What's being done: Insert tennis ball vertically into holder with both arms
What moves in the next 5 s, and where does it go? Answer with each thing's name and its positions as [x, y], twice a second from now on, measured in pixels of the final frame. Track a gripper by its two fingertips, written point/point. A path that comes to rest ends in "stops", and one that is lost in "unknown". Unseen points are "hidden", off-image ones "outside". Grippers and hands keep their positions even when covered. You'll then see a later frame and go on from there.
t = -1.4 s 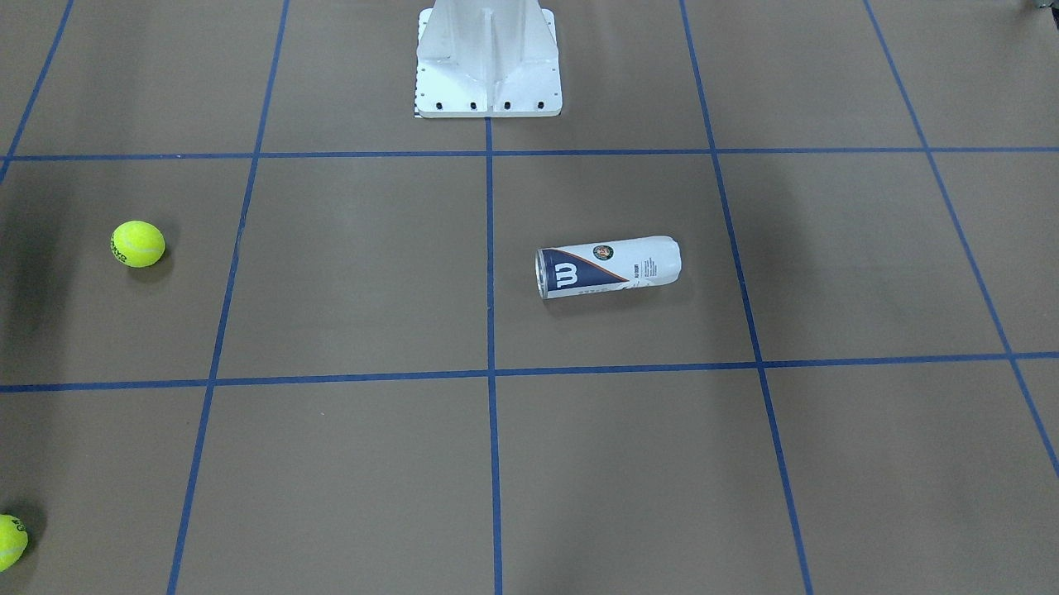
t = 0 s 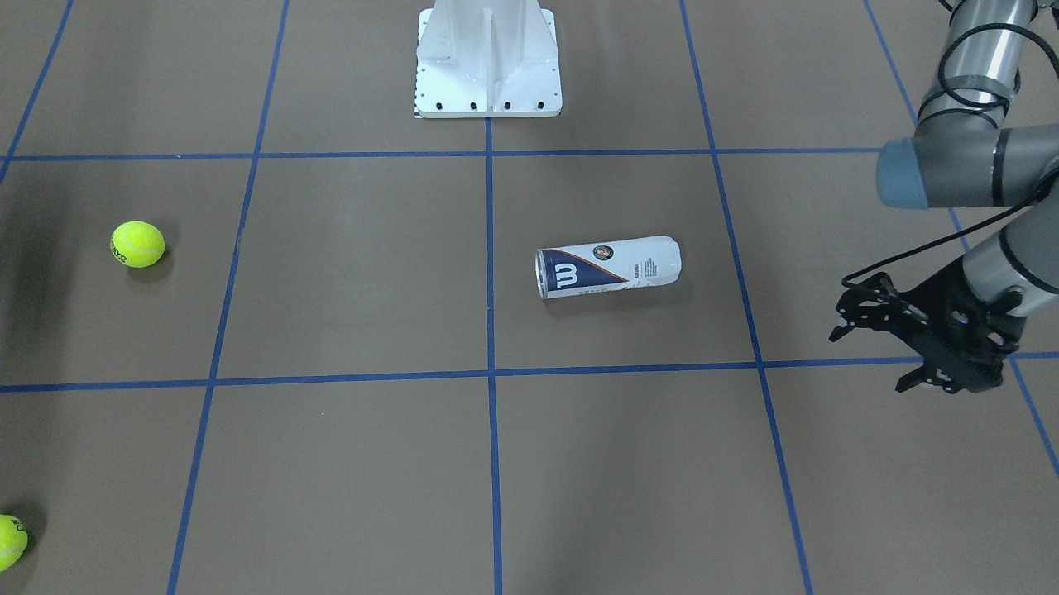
white tennis ball can: [609, 268] [609, 268] [609, 268] [609, 268] [609, 268] [609, 268] [609, 268] [609, 268] [609, 268] [585, 275] [551, 285]
robot's left gripper: [898, 383]/[836, 337] [736, 372]/[685, 317] [616, 339]/[588, 282] [562, 312]/[547, 258] [543, 302]/[535, 252] [545, 299]/[537, 250] [548, 295]/[541, 246] [549, 296]/[542, 248] [553, 302]/[546, 254] [550, 301]/[544, 258] [523, 315]/[513, 275]

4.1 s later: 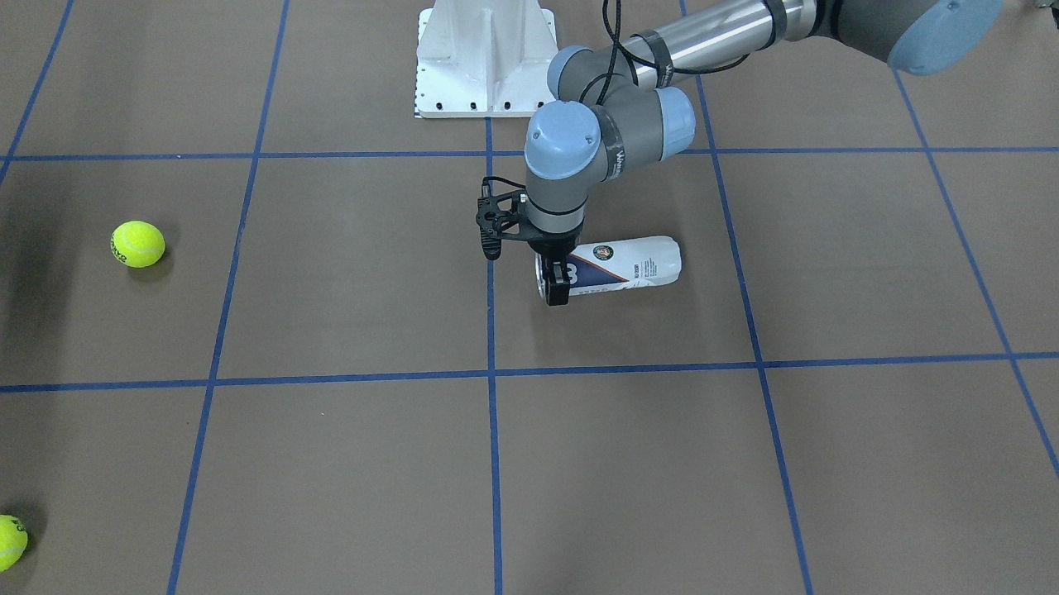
white tennis ball can: [609, 268] [576, 278] [542, 288] [518, 295] [501, 299] [485, 302] [483, 288] [481, 276] [480, 271] stops
robot's left gripper: [553, 301]/[546, 255] [547, 301]/[542, 261] [509, 319]/[496, 278] [472, 322]/[439, 276] [475, 320]/[429, 273] [502, 316]/[452, 274] [510, 301]/[463, 264] [492, 276]/[448, 242] [489, 273]/[447, 239] stops

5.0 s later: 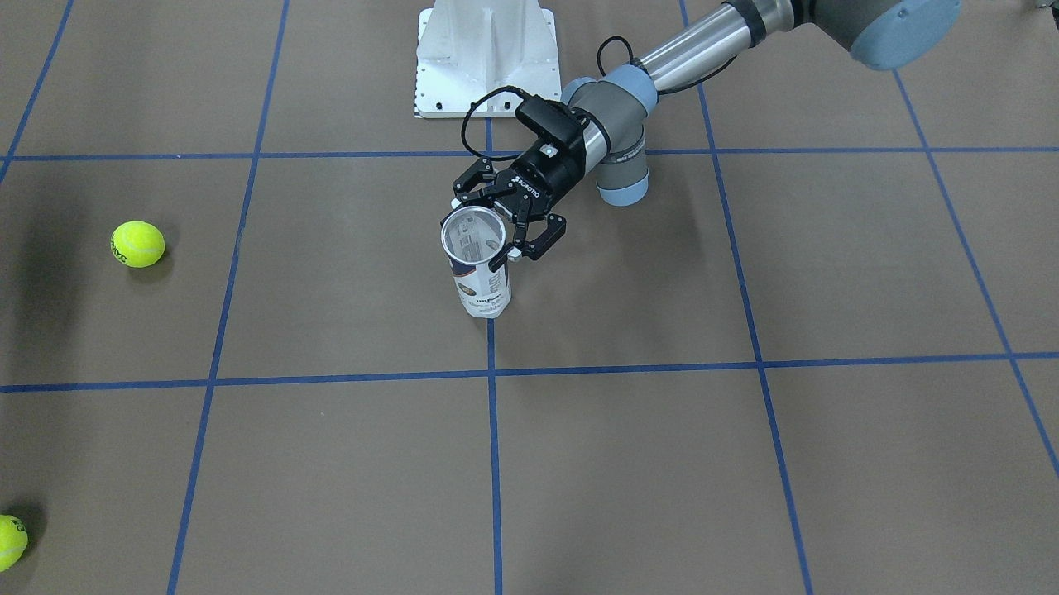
yellow tennis ball: [137, 245] [137, 245] [137, 245] [137, 245] [137, 245] [137, 245] [137, 245] [149, 247] [161, 249] [173, 251] [258, 251]
robot's right gripper: outside outside [55, 315]/outside [122, 250]/[56, 270] [153, 229]/[90, 250] [163, 231]/[100, 250] [162, 233]/[100, 251] [167, 234]/[106, 252] [170, 240]/[119, 255] [191, 246]/[147, 259] [288, 255]/[241, 264]

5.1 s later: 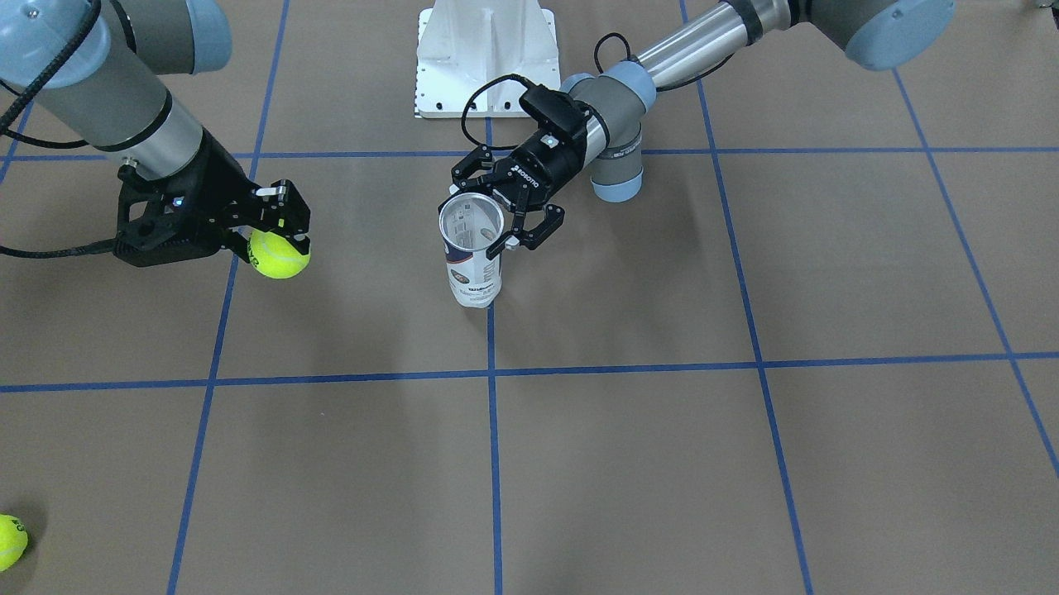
yellow tennis ball: [278, 251] [347, 228] [414, 206] [447, 202] [468, 201] [470, 204] [472, 207] [473, 208] hidden hidden hidden
robot's right gripper: [305, 251]/[257, 259] [382, 221]/[329, 228] [446, 209]/[393, 215] [487, 206]/[435, 210] [495, 206]/[445, 209] [498, 210]/[448, 213] [498, 213]/[449, 216] [498, 214]/[449, 217] [505, 210]/[436, 214] [415, 248]/[344, 249] [175, 393]/[93, 393]

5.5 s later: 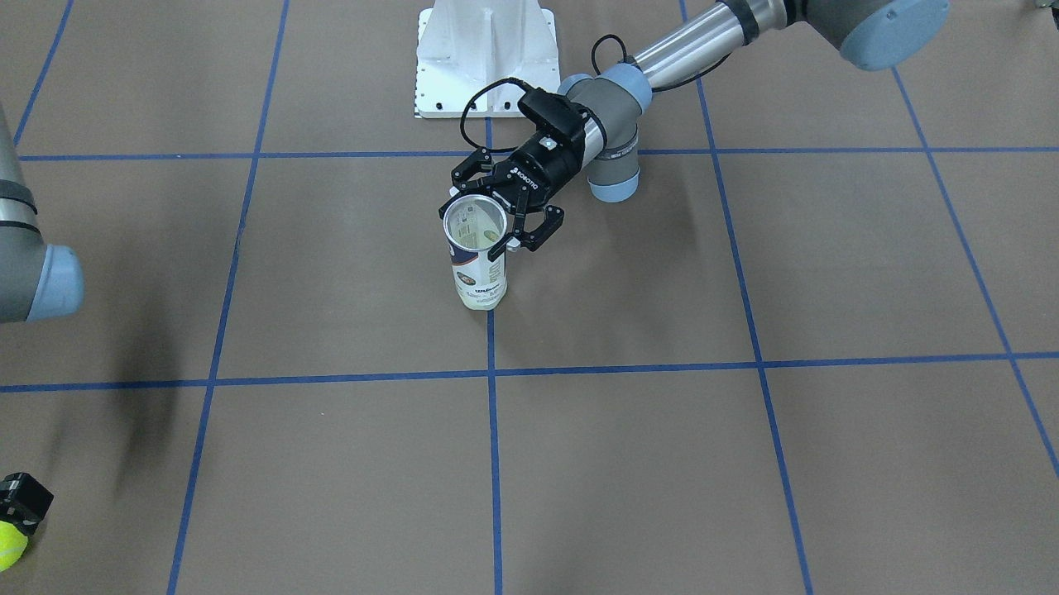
yellow tennis ball: [3, 542] [3, 542] [6, 546] [10, 552] [13, 558] [102, 488] [249, 366] [397, 243] [469, 194] [476, 202] [476, 207]
robot's right gripper: [33, 527]/outside [21, 545]/outside [32, 542]/outside [21, 552]/outside [18, 562]/outside [133, 495]/[77, 486] [361, 274]/[315, 265] [467, 200]/[422, 195] [497, 201]/[451, 196] [498, 211]/[453, 205] [497, 217]/[452, 211]

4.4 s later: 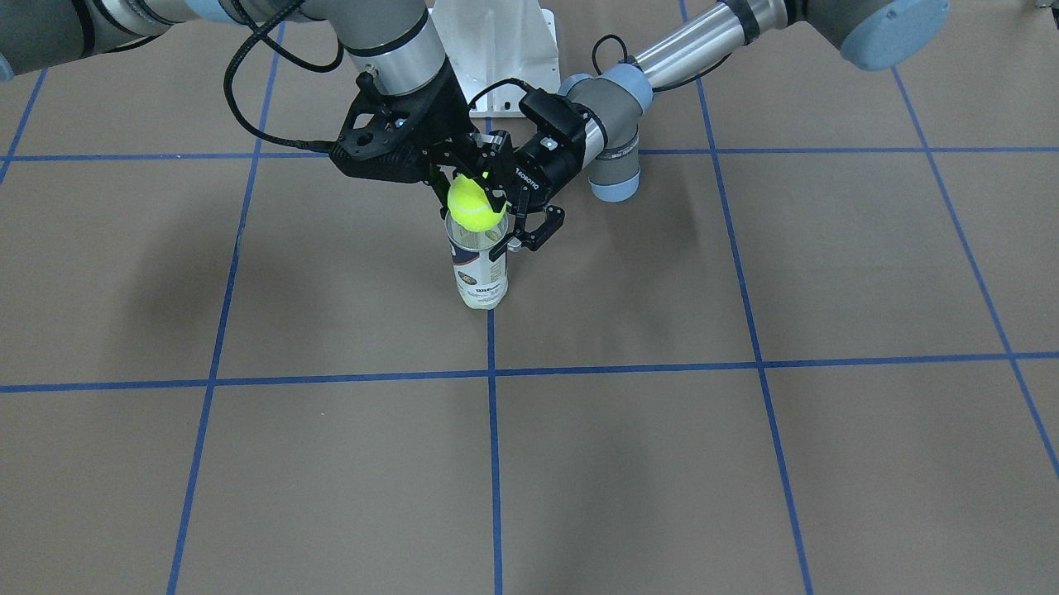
yellow tennis ball: [477, 202] [476, 206] [475, 211] [479, 233] [482, 251] [482, 251] [490, 255] [497, 258] [492, 257] [487, 255] [483, 255]
robot's left gripper: [487, 256]/[443, 219] [487, 256]/[444, 219] [488, 256]/[444, 219] [488, 256]/[445, 219] [489, 257]/[445, 220] [490, 257]/[446, 219] [493, 256]/[447, 217] [538, 248]/[489, 210] [557, 235]/[507, 197] [621, 242]/[566, 207] [810, 300]/[739, 276]
robot's right gripper: [499, 210]/[453, 204] [497, 217]/[451, 210] [498, 219]/[453, 212] [500, 222]/[451, 215] [500, 223]/[436, 213] [430, 256]/[365, 243] [389, 273]/[321, 261] [376, 280]/[309, 266] [371, 280]/[303, 266] [325, 298]/[256, 283] [203, 342]/[127, 331]

